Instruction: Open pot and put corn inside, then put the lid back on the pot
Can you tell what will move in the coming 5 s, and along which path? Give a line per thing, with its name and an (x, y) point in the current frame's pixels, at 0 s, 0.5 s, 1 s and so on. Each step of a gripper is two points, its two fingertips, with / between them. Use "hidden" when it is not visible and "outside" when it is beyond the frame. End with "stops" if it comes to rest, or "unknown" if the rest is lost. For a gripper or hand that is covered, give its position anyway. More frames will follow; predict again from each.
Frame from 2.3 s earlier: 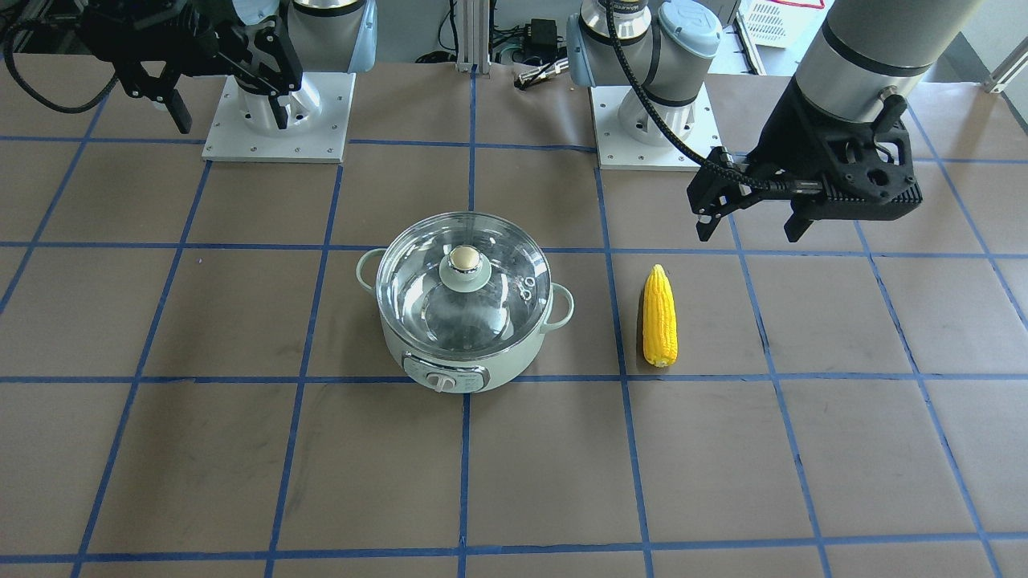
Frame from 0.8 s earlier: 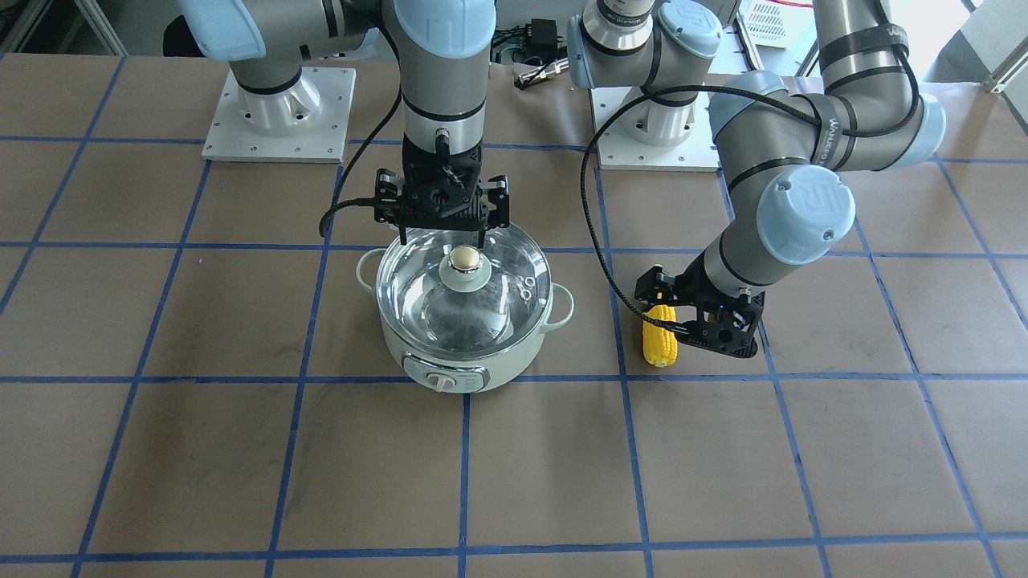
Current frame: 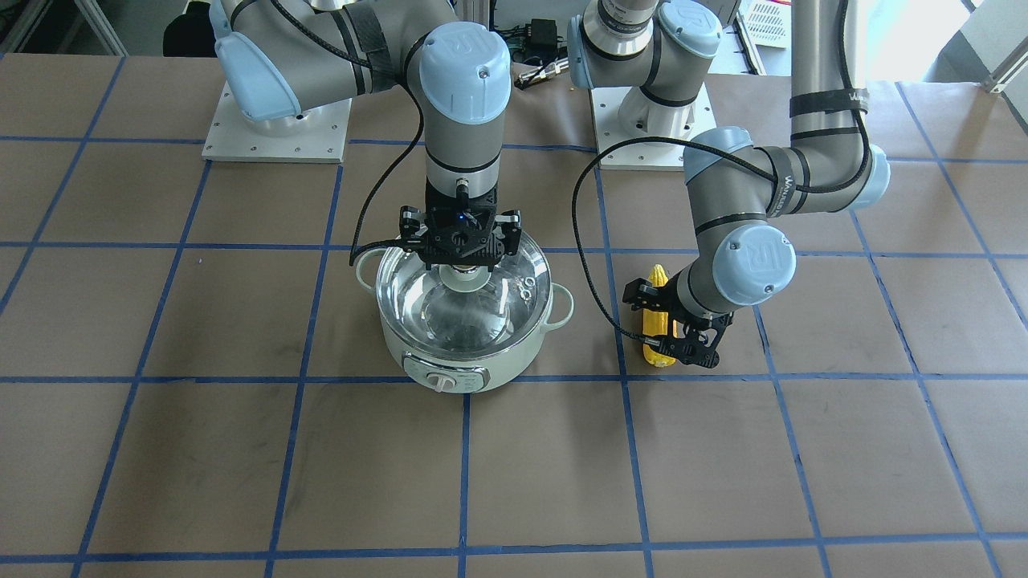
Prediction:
glass pot lid: (464, 283) (464, 283) (443, 269) (376, 227) (309, 186) (286, 170) (284, 169) (280, 169) (277, 171) (278, 175) (280, 179)
yellow corn cob: (659, 316) (659, 316) (654, 310) (638, 288) (622, 267) (547, 251) (500, 274) (477, 293) (475, 302) stops
robot's left gripper: (683, 331)/(630, 316) (679, 338)/(630, 324) (667, 334)/(641, 327) (697, 302)/(668, 297) (663, 273)/(638, 270) (554, 257)/(529, 251) (497, 280)/(473, 272) (485, 289)/(462, 282) (508, 287)/(451, 270) (598, 295)/(530, 285) (716, 272)/(645, 275)
robot's right gripper: (483, 280)/(422, 277) (473, 281)/(438, 279) (471, 276)/(435, 274) (372, 222)/(328, 220) (302, 153)/(257, 148) (301, 147)/(256, 143) (298, 145)/(252, 141) (297, 146)/(251, 141) (287, 146)/(240, 142) stops

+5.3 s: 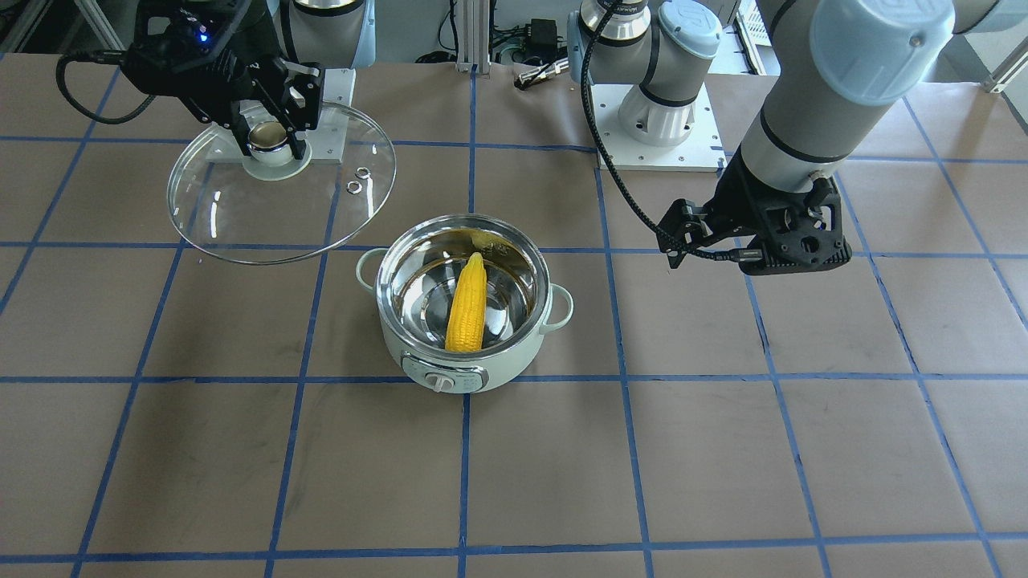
glass pot lid: (281, 181) (371, 219) (455, 255) (458, 267) (460, 275) (461, 276) (462, 277) stops
robot's right gripper: (298, 158)/(252, 154) (413, 210)/(371, 207) (470, 241)/(432, 238) (468, 260)/(433, 254) (470, 272)/(436, 265) (474, 272)/(440, 266) (475, 272)/(441, 266) (475, 273)/(441, 266) (472, 276)/(438, 269) stops

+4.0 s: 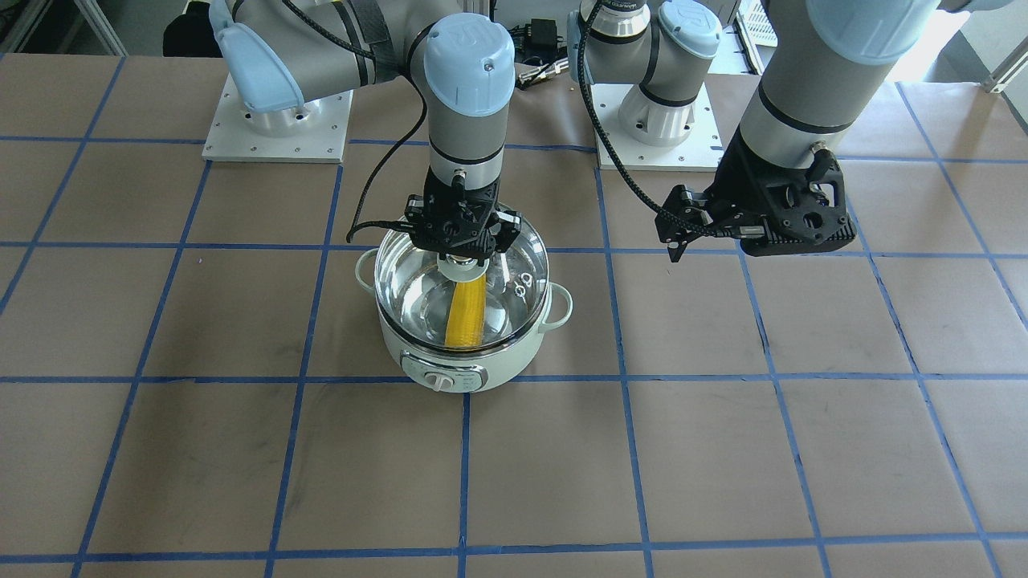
robot's right gripper: (473, 275)/(439, 269) (473, 277)/(439, 271) (476, 282)/(442, 276) (475, 281)/(440, 275) (476, 281)/(441, 276) (475, 281)/(440, 276) (470, 284)/(424, 277) (477, 279)/(411, 268) (386, 208)/(308, 195) (256, 152)/(167, 141) (264, 145)/(176, 139)

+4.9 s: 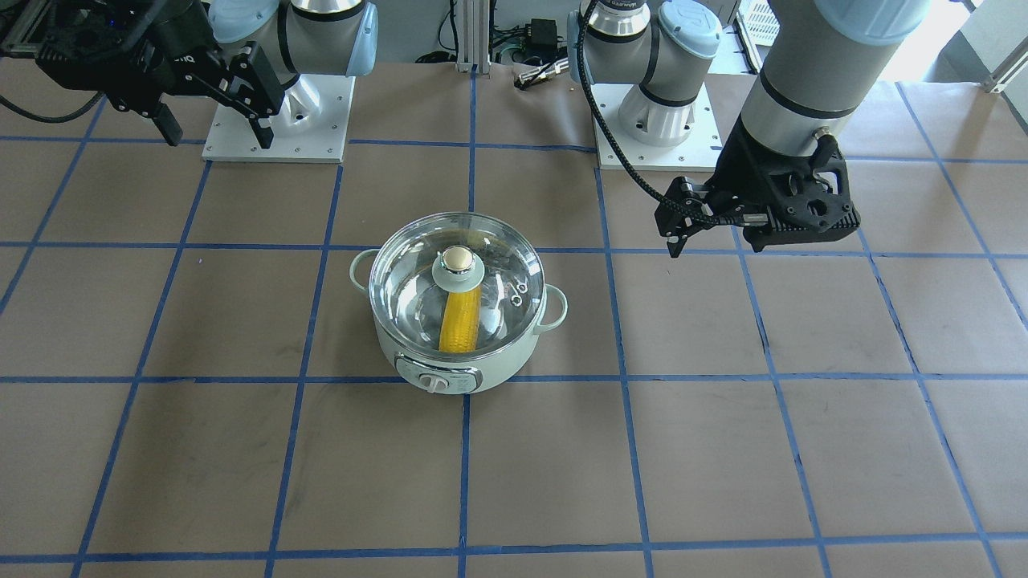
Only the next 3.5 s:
robot's left gripper: (748, 249)/(675, 255) (729, 243)/(657, 244) (713, 239)/(643, 238) (749, 237)/(675, 242) (757, 242)/(683, 248) (755, 240)/(682, 245) (744, 236)/(673, 240) (747, 234)/(675, 238)
robot's right gripper: (264, 146)/(175, 140) (265, 145)/(176, 140) (254, 158)/(160, 156) stops

